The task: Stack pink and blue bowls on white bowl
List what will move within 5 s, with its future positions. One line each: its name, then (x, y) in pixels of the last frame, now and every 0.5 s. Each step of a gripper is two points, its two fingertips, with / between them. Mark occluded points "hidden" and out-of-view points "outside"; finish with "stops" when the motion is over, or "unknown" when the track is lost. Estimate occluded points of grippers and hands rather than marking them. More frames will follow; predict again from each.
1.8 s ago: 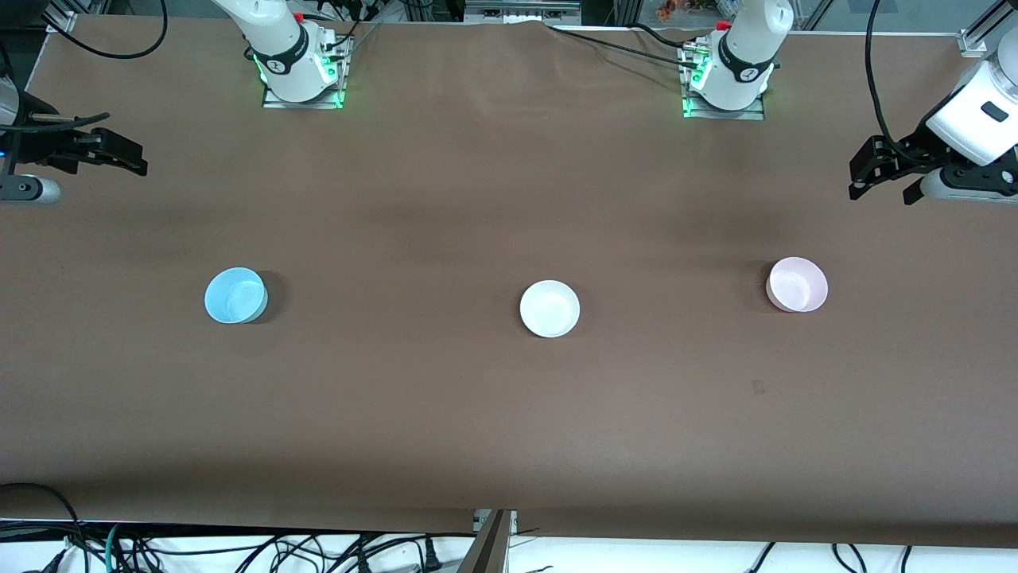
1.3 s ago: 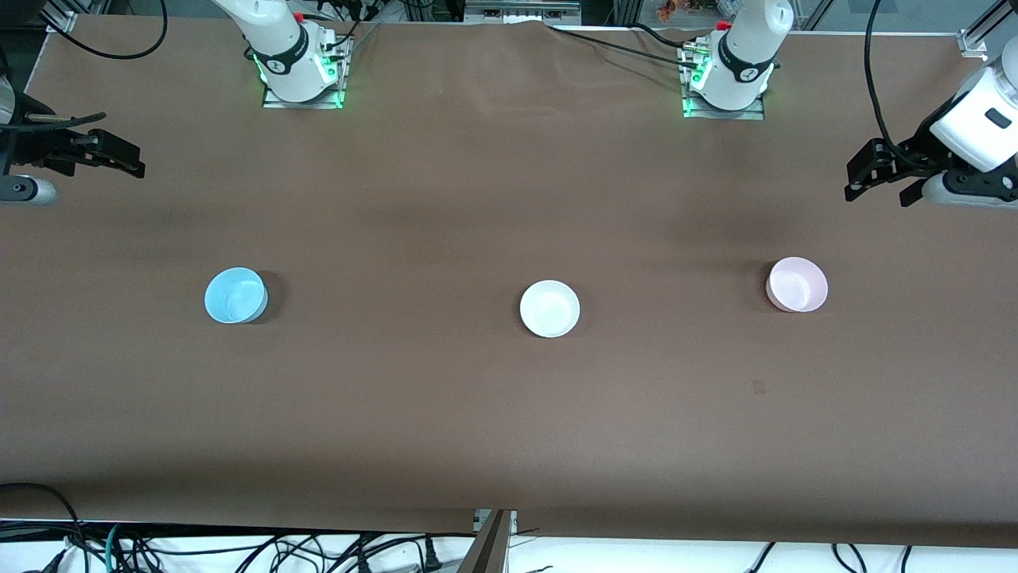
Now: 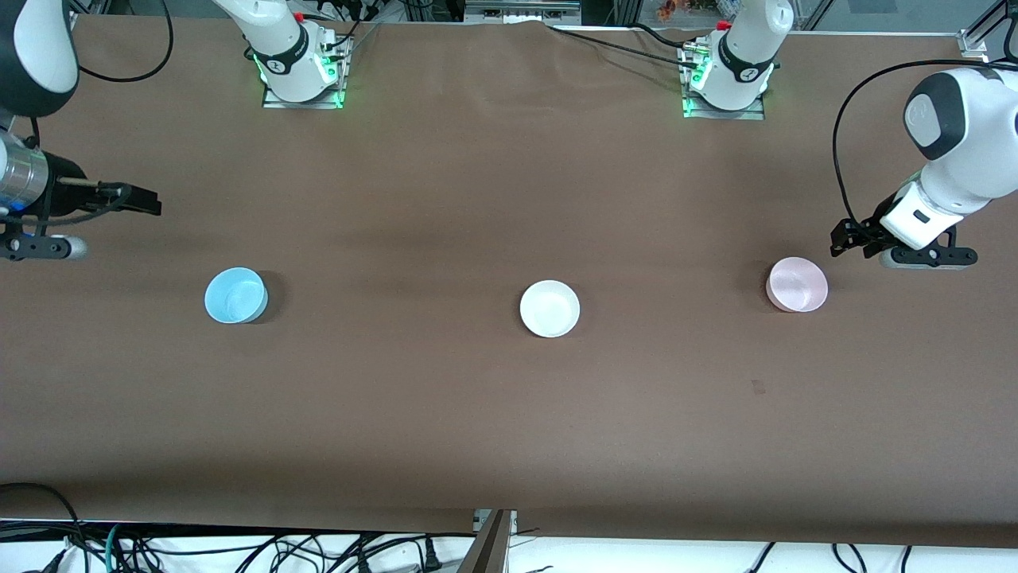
pink bowl: (797, 285) (797, 285) (797, 285) (795, 293) (793, 301) (792, 302) (792, 301) (782, 299) (718, 308) (645, 312) (591, 301)
robot's left gripper: (833, 253)/(864, 253) (836, 250)/(864, 252) (824, 252)/(851, 254) (799, 265)/(825, 267) (808, 275)/(833, 278) (814, 281)/(838, 282) (798, 287)/(818, 289) (806, 295)/(807, 295) (749, 319)/(751, 318) (661, 300)/(662, 300) (609, 286)/(610, 285)
robot's right gripper: (96, 207)/(155, 210) (107, 246)/(161, 251) (140, 286)/(188, 291) (166, 294)/(209, 298) (184, 290)/(225, 294) (190, 289)/(226, 291) (192, 289)/(227, 291) (201, 291)/(225, 292) (211, 292)/(219, 292) (213, 295)/(214, 295) (208, 298)/(209, 298)

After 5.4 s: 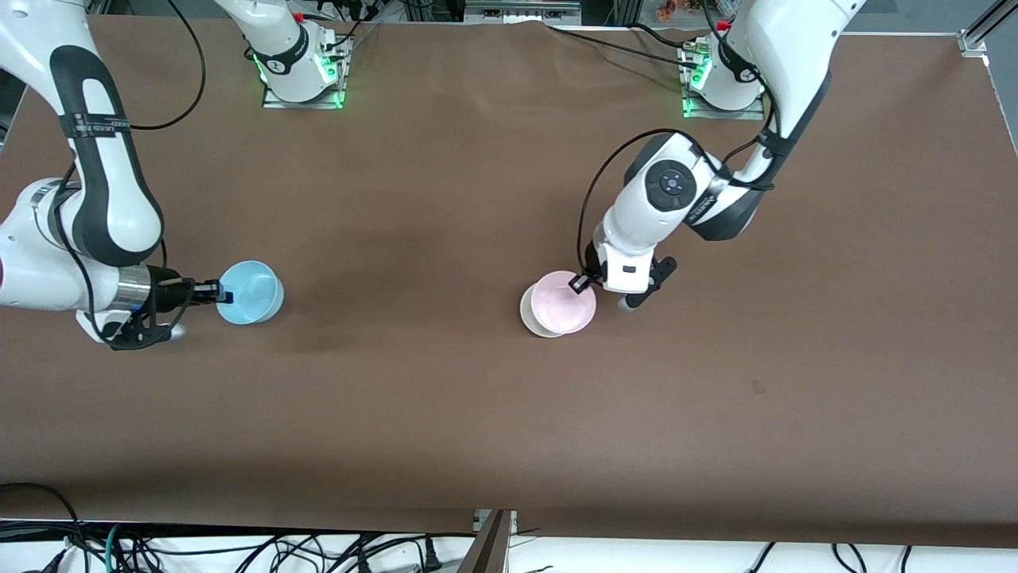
blue bowl: (250, 293) (280, 294) (309, 295) (329, 296) (347, 298) (371, 301) (395, 304) (434, 307) (497, 310) (535, 307) (546, 305)
robot's left gripper: (579, 286)/(580, 285) (572, 289)/(573, 288) (560, 286)/(561, 285) (561, 287)/(562, 286) (566, 291)/(567, 290) (566, 296)/(567, 295) (565, 309)/(577, 296) (577, 316)/(594, 299) (688, 260)/(713, 244) (820, 213)/(859, 202) (825, 177)/(888, 170)
robot's right gripper: (227, 299)/(228, 298) (259, 299)/(259, 298) (286, 298)/(287, 298) (306, 298)/(307, 298) (323, 300)/(324, 300) (348, 300)/(349, 300) (360, 302)/(361, 302) (408, 303)/(409, 303) (475, 300)/(476, 300) (516, 301)/(517, 301) (525, 299)/(526, 299)

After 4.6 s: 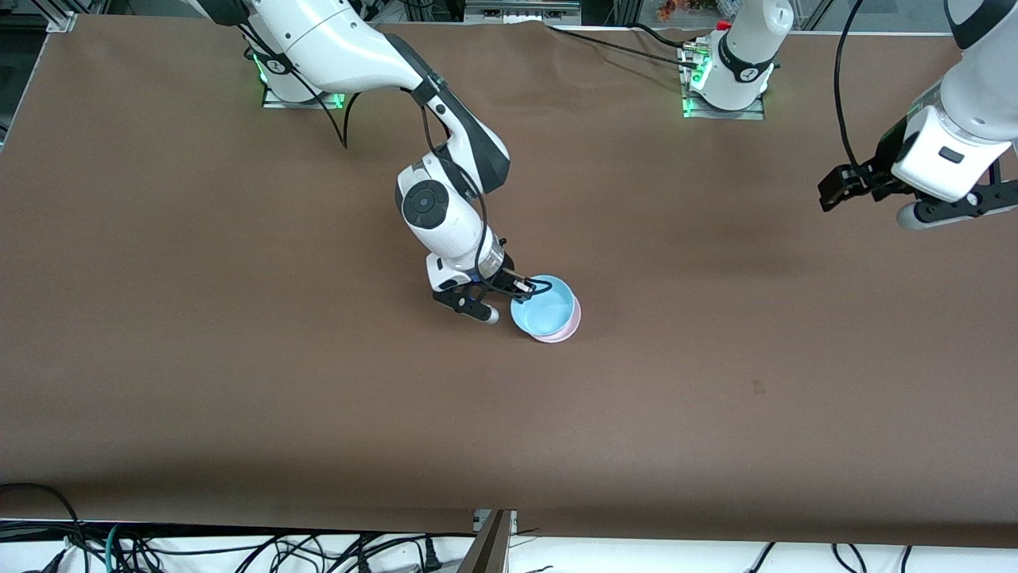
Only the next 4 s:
robot's left gripper: (824, 205)/(871, 195) (827, 168)/(893, 161) (827, 148)/(893, 150) (817, 190)/(882, 194) (802, 182)/(867, 188) (792, 177)/(856, 184) (798, 184)/(862, 190) (830, 200)/(890, 203) (835, 201)/(895, 203)
robot's right gripper: (520, 300)/(521, 300) (526, 298)/(527, 298) (526, 298)/(527, 298) (519, 297)/(534, 302) (493, 301)/(531, 315) (386, 311)/(434, 315) (240, 281)/(296, 272) (100, 221)/(164, 216) (82, 173)/(150, 169)

